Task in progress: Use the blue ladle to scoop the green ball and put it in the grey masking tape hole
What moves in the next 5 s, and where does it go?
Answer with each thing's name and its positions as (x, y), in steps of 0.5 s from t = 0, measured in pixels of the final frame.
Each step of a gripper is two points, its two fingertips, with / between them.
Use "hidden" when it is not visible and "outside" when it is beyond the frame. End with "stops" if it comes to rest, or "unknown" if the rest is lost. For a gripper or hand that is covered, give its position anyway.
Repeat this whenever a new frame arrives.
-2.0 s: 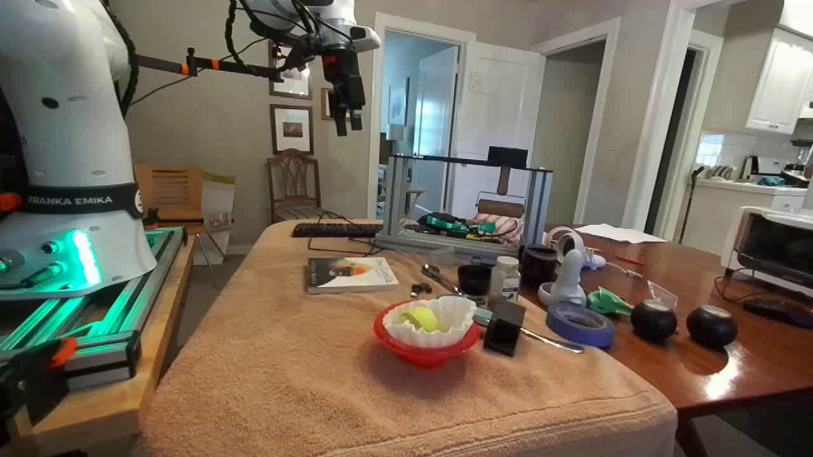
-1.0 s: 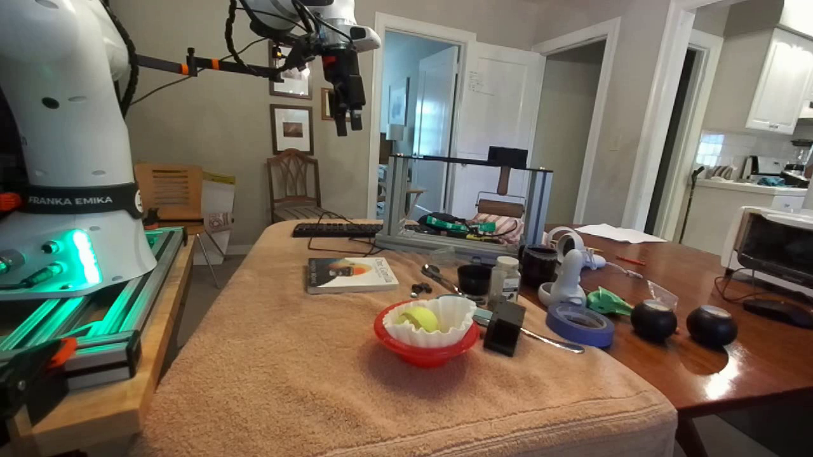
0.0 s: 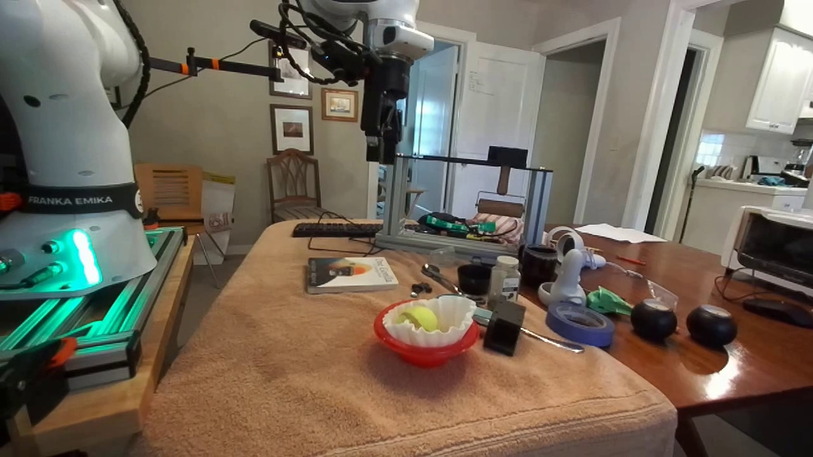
gripper: (375, 162)/(388, 165) (377, 165)/(396, 168) (398, 198)/(429, 201) (415, 217)/(451, 219) (449, 224)/(476, 217) (469, 249)/(482, 227) (489, 277)/(511, 257) (494, 286)/(519, 270) (508, 291)/(526, 272) (509, 310)/(512, 281) (514, 321)/(519, 291)

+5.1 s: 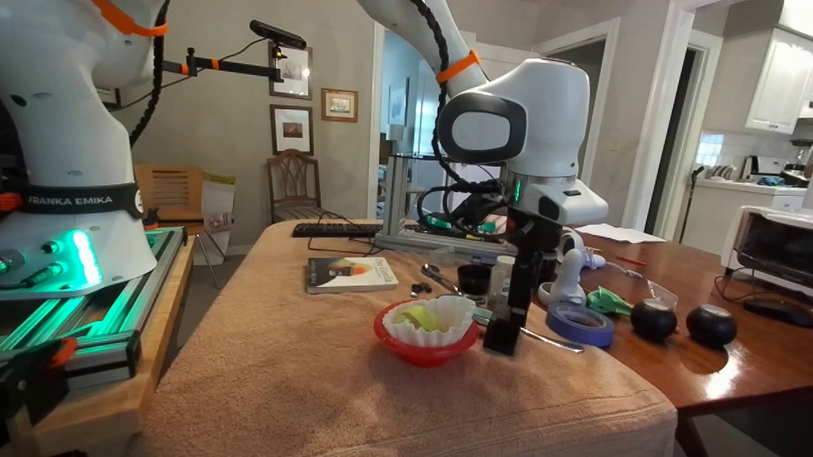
blue ladle with black block handle: (490, 321) (490, 321) (490, 321) (490, 322) (490, 322) (490, 323) (492, 324) (497, 320) (505, 308) (513, 297) (490, 280)
gripper: (517, 324)/(525, 294) (518, 329)/(531, 301) (514, 335)/(525, 307) (511, 333)/(521, 305) (506, 336)/(517, 308) (508, 339)/(519, 312) (511, 338)/(518, 320) (526, 341)/(537, 322) (529, 309)/(550, 294) (538, 310)/(567, 295) (498, 291)/(538, 278)

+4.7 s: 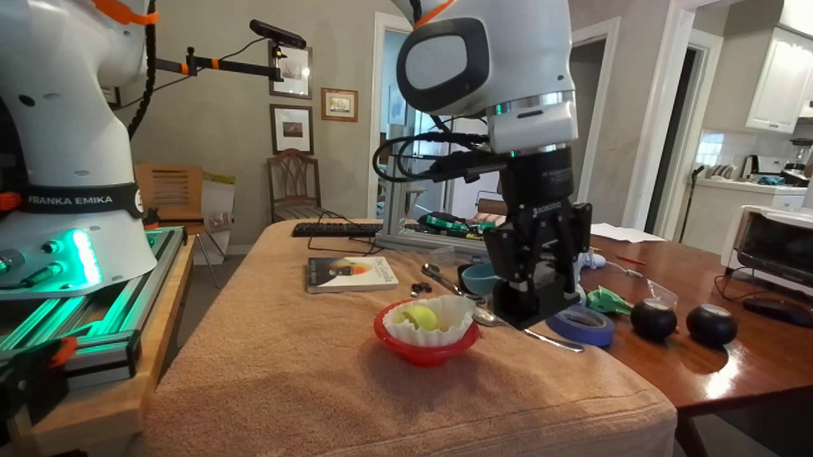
blue ladle with black block handle: (516, 293) (480, 274) (475, 267) (469, 256) (449, 252) (459, 257) (470, 268) (474, 276) (478, 283) (478, 290) (473, 297)
gripper: (530, 308)/(562, 293) (485, 282)/(528, 270) (484, 266)/(524, 253) (482, 252)/(524, 242) (450, 247)/(490, 244) (460, 253)/(500, 248) (473, 257)/(512, 254) (478, 267)/(513, 265) (485, 272)/(515, 270) (494, 271)/(519, 271) (487, 283)/(508, 284)

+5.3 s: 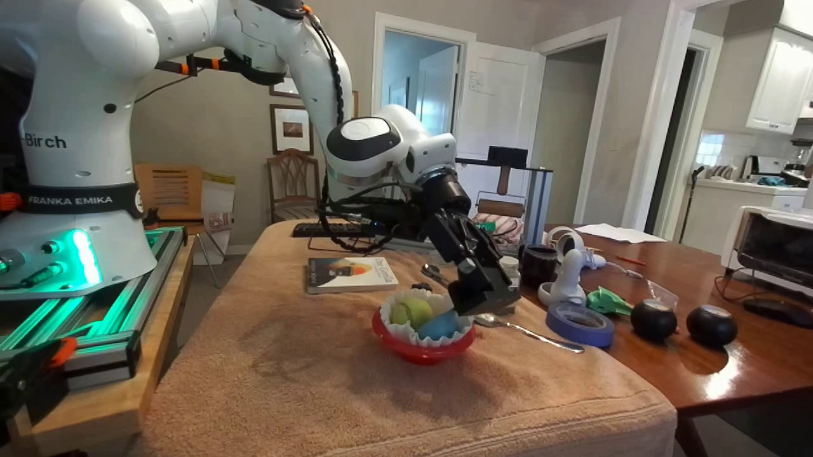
blue ladle with black block handle: (469, 301) (462, 307) (461, 309) (460, 311) (463, 303) (468, 299) (470, 296) (470, 292) (468, 292) (471, 300) (487, 299)
green tennis ball: (412, 316) (409, 316) (416, 309) (423, 301) (433, 297) (438, 297) (438, 298) (438, 296) (437, 297) (440, 304) (456, 296)
red bowl: (423, 334) (421, 333) (423, 328) (425, 324) (438, 317) (447, 316) (450, 315) (450, 313) (448, 312) (444, 316) (443, 317)
white paper coffee filter: (426, 320) (422, 319) (424, 314) (427, 310) (438, 304) (448, 304) (451, 303) (452, 301) (450, 300) (445, 304) (445, 305)
gripper: (483, 288)/(502, 289) (477, 297)/(494, 297) (464, 315)/(488, 315) (463, 311)/(496, 309) (462, 300)/(497, 296) (463, 296)/(500, 291) (465, 296)/(502, 290) (470, 284)/(502, 279) (470, 282)/(498, 282) (473, 298)/(502, 302) (498, 298)/(534, 302)

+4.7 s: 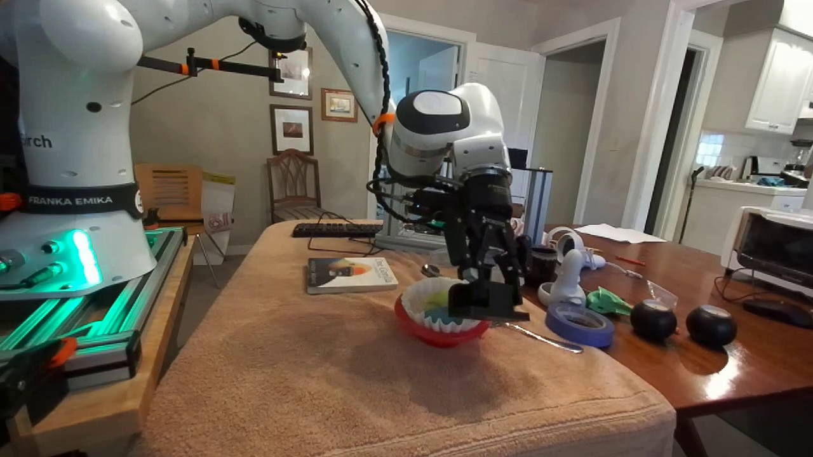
blue ladle with black block handle: (473, 303) (494, 297) (499, 285) (479, 289) (473, 289) (520, 269) (585, 248) (606, 246) (617, 246) (629, 252) (635, 258)
green tennis ball: (442, 306) (463, 291) (471, 274) (450, 272) (444, 269) (488, 256) (544, 241) (564, 242) (574, 245) (589, 253) (596, 261)
gripper: (481, 300)/(512, 304) (503, 297)/(540, 300) (508, 288)/(542, 288) (488, 296)/(524, 295) (477, 296)/(513, 295) (524, 276)/(559, 273) (607, 246)/(637, 241) (631, 244)/(654, 239) (638, 246)/(664, 240) (648, 248)/(674, 242) (666, 252)/(690, 246)

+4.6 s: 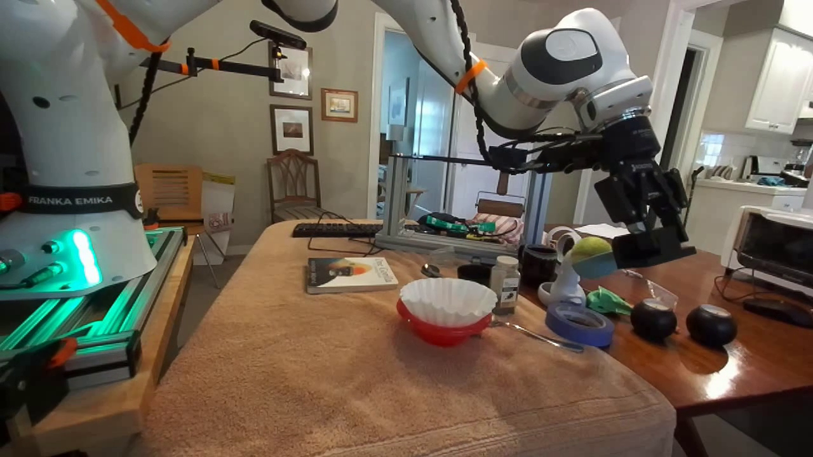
blue ladle with black block handle: (631, 254) (636, 259) (641, 263) (643, 273) (645, 285) (647, 285) (651, 271) (649, 257) (642, 251) (643, 255) (625, 273)
green tennis ball: (592, 255) (597, 263) (601, 270) (605, 281) (607, 294) (609, 295) (613, 283) (612, 272) (603, 266) (604, 269) (591, 288)
gripper: (653, 249)/(678, 243) (665, 253)/(689, 247) (664, 253)/(686, 247) (667, 263)/(688, 257) (669, 277)/(688, 271) (672, 275)/(689, 269) (680, 266)/(695, 259) (680, 236)/(691, 232) (674, 233)/(683, 231) (674, 234)/(683, 233) (654, 251)/(663, 251)

